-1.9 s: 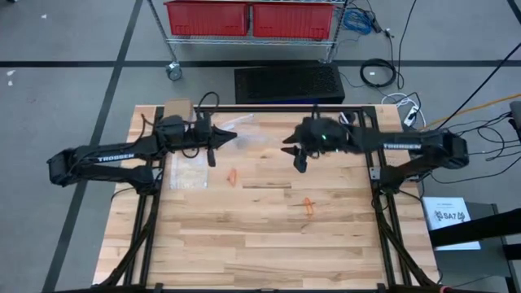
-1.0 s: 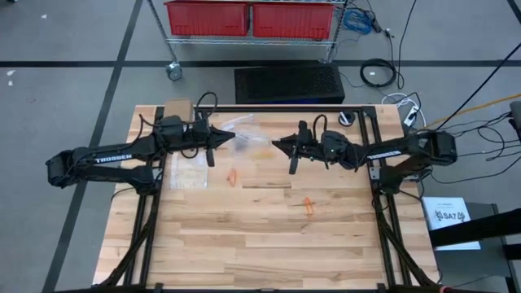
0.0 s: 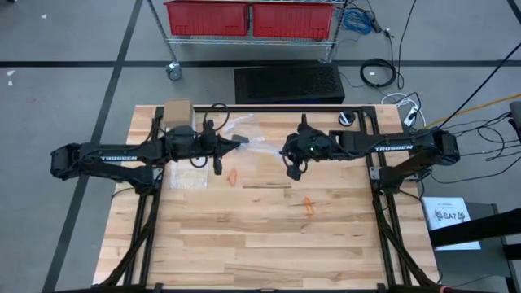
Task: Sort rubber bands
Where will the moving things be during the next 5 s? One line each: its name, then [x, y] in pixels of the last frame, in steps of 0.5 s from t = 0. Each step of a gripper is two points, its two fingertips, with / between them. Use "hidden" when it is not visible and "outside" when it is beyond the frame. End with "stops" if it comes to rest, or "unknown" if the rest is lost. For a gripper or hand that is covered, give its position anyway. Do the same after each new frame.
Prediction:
clear zip bag with yellow rubber bands: [262, 152] [287, 160] [278, 170] [269, 180] [264, 185] [263, 183] [267, 178] [269, 176] [266, 185] stops
robot's left gripper: [239, 143]/[239, 144] [235, 135]/[238, 143] [233, 134]/[236, 142] [232, 137]/[236, 145] [235, 148]/[237, 156] [234, 149]/[236, 158] [231, 146]/[233, 154] [228, 141]/[232, 149] [229, 143]/[232, 151] [226, 137]/[230, 144] [225, 135]/[230, 142]
robot's right gripper: [280, 152]/[280, 152] [288, 152]/[288, 152] [291, 157]/[291, 157] [271, 194]/[272, 189] [266, 170]/[266, 168] [262, 169]/[262, 169] [280, 163]/[280, 163] [292, 179]/[292, 179] [265, 174]/[266, 172] [261, 167]/[262, 163] [255, 169]/[256, 162]

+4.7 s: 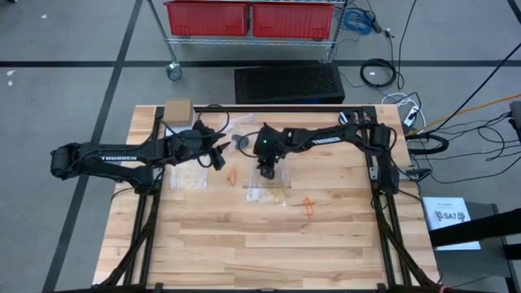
clear zip bag with yellow rubber bands: [267, 184] [269, 185] [270, 184] [265, 175] [265, 175] [265, 175] [265, 176] [276, 154] [281, 161] [276, 178] [273, 182]
robot's left gripper: [225, 135]/[230, 142] [227, 136]/[231, 144] [231, 137]/[234, 144] [233, 139]/[234, 140] [235, 140]/[235, 140] [235, 139]/[235, 140] [236, 138]/[236, 138] [237, 134]/[237, 135] [237, 139]/[237, 139] stops
robot's right gripper: [257, 168]/[258, 162] [254, 170]/[254, 165] [254, 168]/[254, 168] [269, 143]/[269, 143] [257, 165]/[258, 160] [256, 162]/[259, 153] [258, 164]/[258, 164] [266, 142]/[266, 142] [271, 154]/[271, 154] [285, 177]/[285, 177] [280, 186]/[283, 182]

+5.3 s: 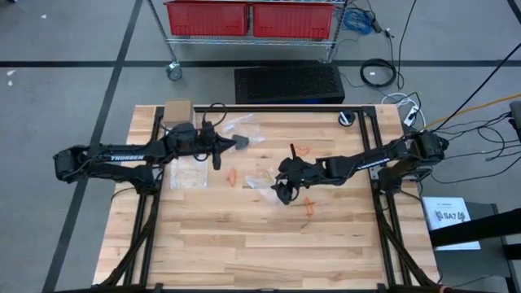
clear zip bag with yellow rubber bands: [272, 182] [271, 187] [271, 186] [270, 177] [267, 163] [265, 158] [263, 154] stops
robot's left gripper: [236, 143]/[236, 143] [236, 146]/[236, 146] [236, 147]/[237, 147] [238, 142]/[238, 142] [239, 143]/[239, 149] [244, 147]/[244, 154] [244, 149]/[244, 150] stops
robot's right gripper: [271, 187]/[275, 179] [264, 189]/[269, 179] [264, 185]/[267, 178] [264, 173]/[264, 173] [270, 153]/[270, 153] [268, 152]/[268, 152] [268, 152]/[268, 152] [256, 151]/[257, 144] [248, 153]/[248, 144] [246, 152]/[246, 151] [258, 152]/[258, 152]

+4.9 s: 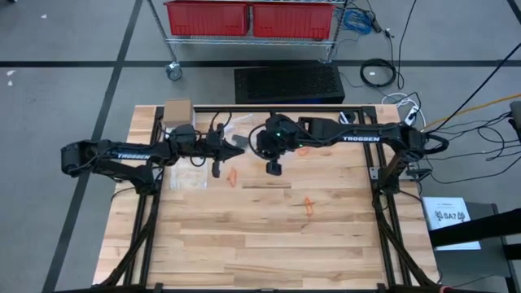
robot's left gripper: [244, 152]/[244, 152] [246, 151]/[246, 155] [255, 149]/[255, 156] [254, 154]/[254, 154] [254, 153]/[254, 153] [251, 150]/[251, 150] [250, 152]/[250, 152] [247, 151]/[247, 151] [245, 150]/[245, 150] [241, 140]/[243, 145] [212, 149]/[217, 153]
robot's right gripper: [256, 153]/[256, 152] [255, 154]/[255, 153] [254, 154]/[254, 153] [256, 155]/[256, 154] [262, 156]/[262, 156] [277, 158]/[277, 158] [287, 160]/[287, 160] [290, 157]/[290, 156] [287, 150]/[288, 143] stops

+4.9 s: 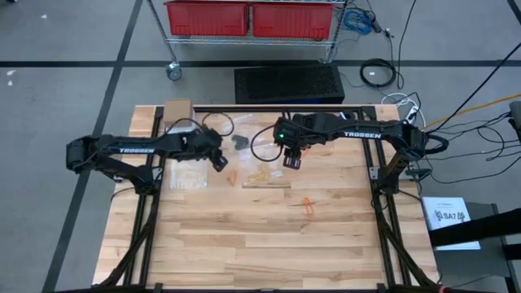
empty clear zip bag: [189, 169] [190, 170] [190, 170] [191, 170] [199, 169] [208, 168] [208, 168] [213, 167] [212, 166] stops
robot's left gripper: [217, 146]/[221, 151] [199, 158]/[204, 162] [202, 170]/[208, 174] [206, 175]/[208, 177] [216, 178]/[216, 178] [212, 180]/[213, 182] [208, 179]/[210, 185] [211, 179]/[211, 179] [205, 171]/[205, 171] [202, 152]/[202, 152] [196, 149]/[196, 149]
robot's right gripper: [287, 150]/[290, 141] [285, 156]/[287, 146] [284, 160]/[286, 150] [282, 163]/[284, 153] [282, 162]/[283, 152] [274, 175]/[276, 165] [268, 178]/[270, 168] [266, 177]/[268, 167] [257, 177]/[258, 166] [228, 183]/[228, 173] [223, 179]/[222, 170]

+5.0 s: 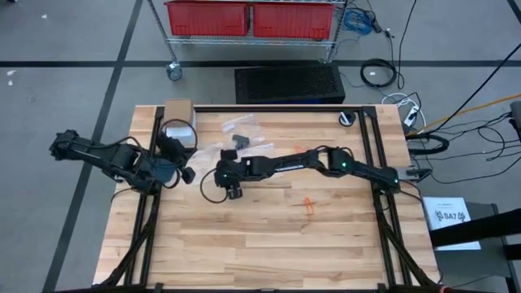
empty clear zip bag: [209, 165] [212, 165] [221, 166] [241, 174] [241, 178] [239, 179] [241, 183] [240, 188] [239, 196] [239, 201] [239, 202]
robot's left gripper: [196, 149]/[196, 149] [197, 150]/[197, 150] [195, 149]/[195, 149] [196, 153]/[196, 153] [196, 153]/[197, 154] [197, 155]/[197, 156] [197, 156]/[198, 156] [215, 200]/[214, 203] [225, 198]/[224, 208] [225, 199]/[224, 209] [230, 198]/[230, 204]
robot's right gripper: [223, 179]/[222, 170] [223, 173]/[223, 173] [223, 164]/[223, 164] [241, 161]/[241, 161] [239, 198]/[239, 191] [240, 193]/[240, 187] [240, 195]/[240, 195] [246, 197]/[246, 197] [249, 203]/[249, 203] [251, 205]/[251, 205] [251, 207]/[251, 207]

